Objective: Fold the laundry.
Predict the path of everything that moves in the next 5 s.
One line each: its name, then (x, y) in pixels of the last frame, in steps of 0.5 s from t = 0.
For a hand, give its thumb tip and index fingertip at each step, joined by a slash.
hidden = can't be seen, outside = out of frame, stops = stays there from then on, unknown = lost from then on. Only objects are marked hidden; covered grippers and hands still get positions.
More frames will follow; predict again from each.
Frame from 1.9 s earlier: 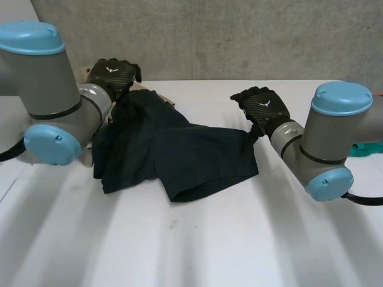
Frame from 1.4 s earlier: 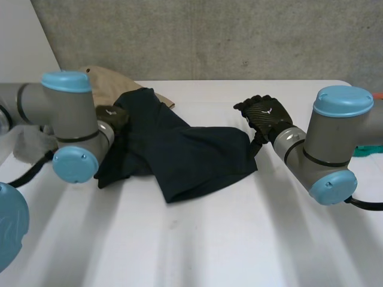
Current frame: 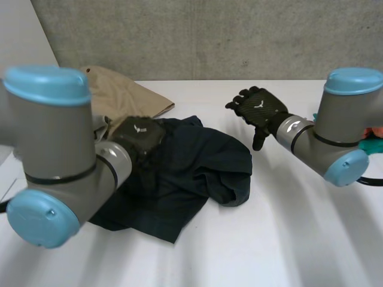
black shorts: (169, 175) (175, 162) (180, 149) (170, 158) (152, 176) (188, 148) (203, 141) (201, 156) (202, 158) (201, 156) (203, 160)
left robot hand: (150, 188)/(167, 141) (146, 148)/(158, 113) (143, 107)/(150, 86) (128, 121)/(138, 98) (114, 168)/(127, 140) (121, 120)/(131, 105) (123, 95)/(127, 61) (149, 122)/(163, 72) (213, 210)/(236, 166) (213, 208)/(224, 190) (180, 177)/(187, 166)
right robot hand: (256, 148)/(226, 106) (233, 143)/(209, 104) (210, 137)/(191, 101) (222, 143)/(197, 107) (245, 152)/(217, 121) (271, 97)/(259, 85) (259, 87)/(244, 50) (279, 119)/(258, 71) (299, 168)/(273, 139) (285, 168)/(266, 148) (277, 150)/(262, 134)

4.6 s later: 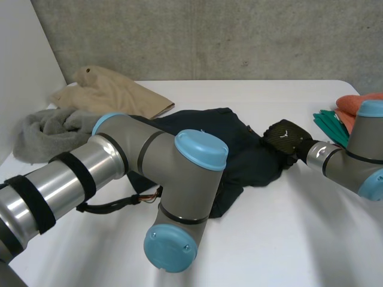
black shorts: (200, 155) (204, 161) (209, 146) (221, 81) (232, 130) (224, 136) (201, 150) (180, 153) (170, 113) (175, 136) (173, 151)
left robot hand: (209, 202)/(217, 190) (172, 171)/(179, 160) (142, 146)/(150, 136) outside (180, 157)/(184, 119) (215, 194)/(214, 157) (177, 173)/(180, 150) (144, 146)/(152, 133) (138, 91)/(145, 78) (135, 125)/(146, 100) (123, 183)/(140, 153)
right robot hand: (281, 166)/(264, 147) (276, 146)/(262, 131) (272, 130)/(260, 118) outside (239, 57)/(230, 38) (228, 72)/(217, 52) (241, 111)/(230, 94) (250, 134)/(240, 121) (245, 100)/(235, 86) (248, 141)/(235, 100) (269, 184)/(249, 153)

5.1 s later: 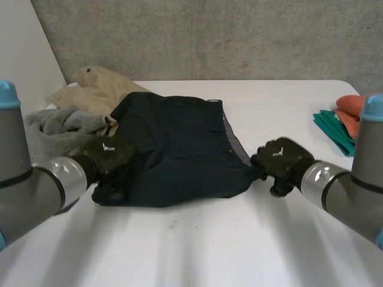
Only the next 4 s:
black shorts: (172, 152) (172, 149) (170, 140) (169, 128) (171, 87) (173, 46) (183, 88) (198, 164) (206, 191)
left robot hand: (120, 195)/(138, 164) (127, 220)/(146, 187) (119, 187)/(133, 164) (122, 161)/(132, 148) outside outside outside (132, 202)/(148, 186) (135, 218)/(151, 203)
right robot hand: (275, 192)/(253, 164) (261, 198)/(241, 169) (248, 173)/(231, 146) (237, 155)/(224, 135) outside outside outside (280, 180)/(265, 162) (281, 193)/(268, 178)

